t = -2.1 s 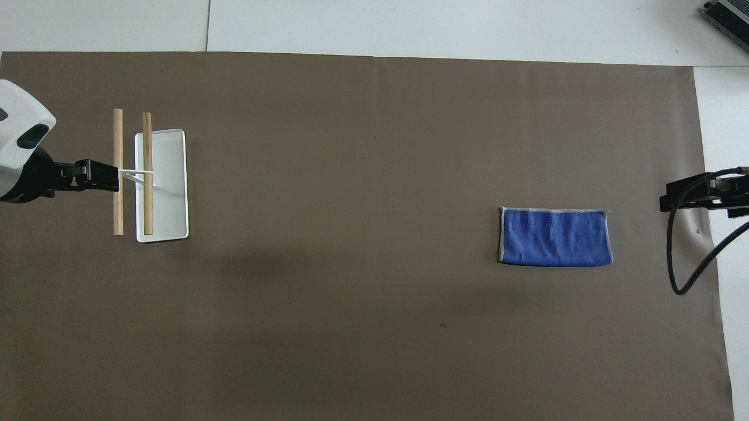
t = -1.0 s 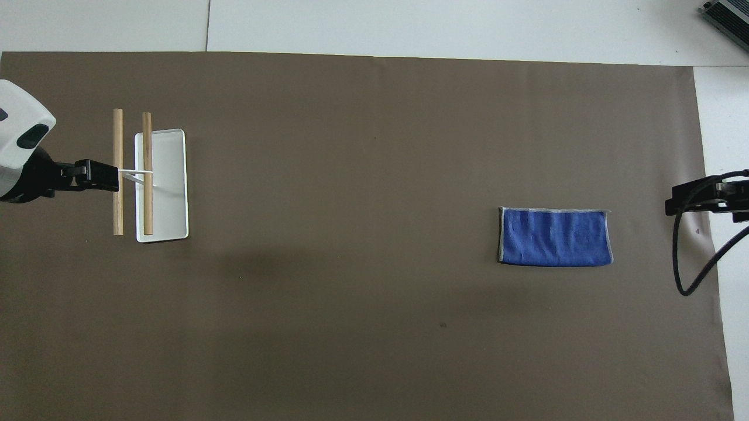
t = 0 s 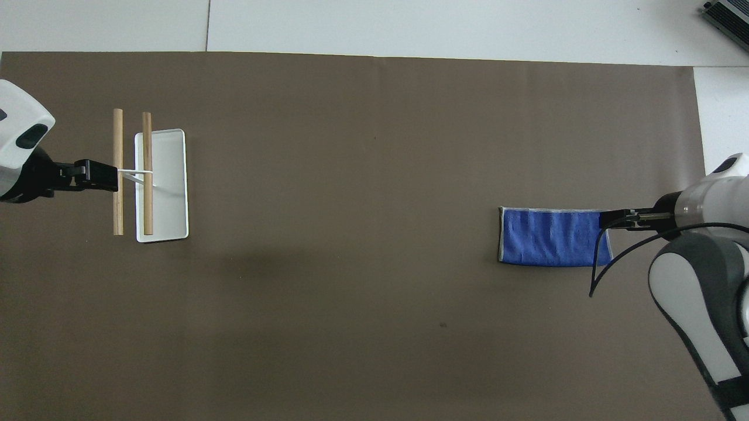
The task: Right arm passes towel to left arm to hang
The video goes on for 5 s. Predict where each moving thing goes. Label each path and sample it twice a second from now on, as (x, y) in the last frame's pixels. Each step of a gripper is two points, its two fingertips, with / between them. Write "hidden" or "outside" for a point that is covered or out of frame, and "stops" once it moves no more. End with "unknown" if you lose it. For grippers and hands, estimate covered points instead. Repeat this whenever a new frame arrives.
blue towel: (556, 236) (556, 236) (556, 236) (556, 236) (555, 235) (555, 228) (543, 192) (509, 175) (494, 167) (424, 154) (358, 157)
robot's left gripper: (111, 184)/(51, 190) (111, 184)/(50, 190) (110, 184)/(49, 190) (110, 184)/(49, 189) (110, 183)/(49, 189) (121, 162)/(71, 182) (132, 129)/(109, 175) (200, 114)/(206, 172) (254, 121)/(266, 179) (307, 128)/(319, 186) (323, 141)/(333, 195)
robot's right gripper: (627, 225)/(583, 226) (595, 232)/(556, 234) (592, 237)/(554, 238) (589, 239)/(555, 240) (573, 237)/(569, 237) (573, 220)/(572, 220) (549, 185)/(547, 185) (504, 156)/(503, 154) (463, 141)/(463, 138) (385, 150)/(385, 148) (376, 150)/(377, 147)

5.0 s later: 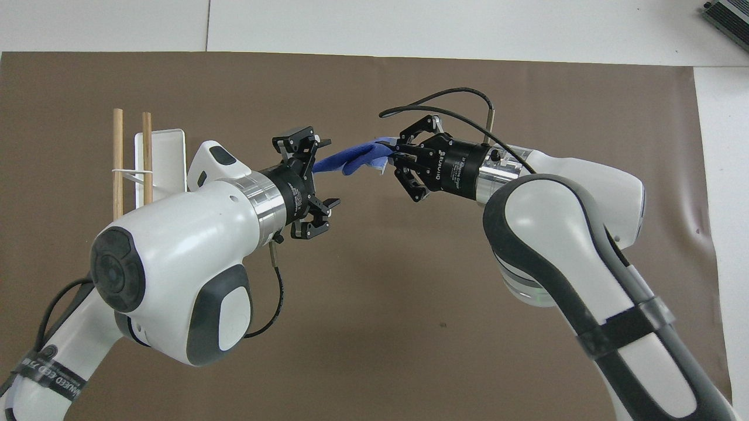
blue towel: (356, 157) (355, 157) (357, 160) (339, 154) (256, 128) (232, 128) (167, 132) (150, 143) (133, 142) stops
robot's left gripper: (323, 141)/(333, 195) (330, 151)/(331, 182) (331, 165)/(331, 166) (289, 121)/(289, 122) (223, 94)/(223, 95) (145, 98)/(145, 99) (133, 111)/(133, 112) (91, 116)/(91, 118) (71, 135)/(71, 137) (86, 177)/(86, 177) (79, 166)/(79, 167)
robot's right gripper: (376, 150)/(376, 147) (375, 150)/(376, 148) (375, 150)/(376, 148) (390, 168)/(385, 139) (486, 174)/(448, 155) (566, 175)/(519, 166) (652, 198)/(599, 186) (731, 208)/(670, 196) (726, 216)/(664, 208) (725, 224)/(663, 216) (728, 225)/(666, 214)

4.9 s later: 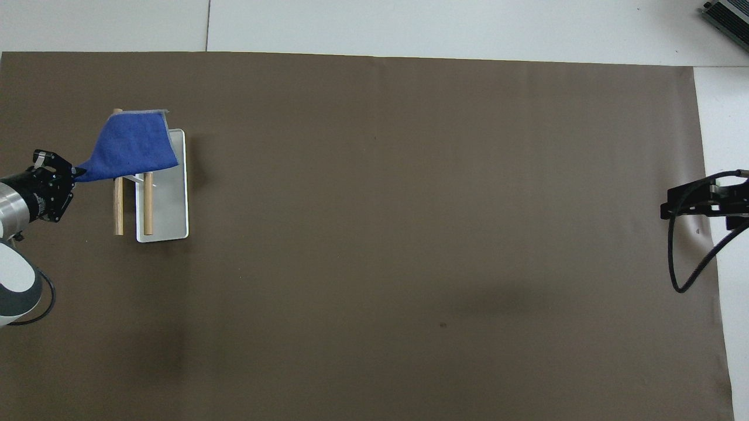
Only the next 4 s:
robot's left gripper: (78, 166)/(78, 168) (103, 162)/(103, 163) (99, 163)/(99, 164) (101, 166)/(101, 167) (102, 159)/(97, 178) (82, 151)/(57, 183) (48, 152)/(3, 180) (35, 188)/outside (28, 169)/outside
robot's right gripper: (728, 225)/(666, 214) (728, 225)/(666, 214) (728, 225)/(666, 214) (728, 225)/(666, 214) (726, 225)/(664, 215) (724, 221)/(662, 212) (737, 212)/(670, 205) stops

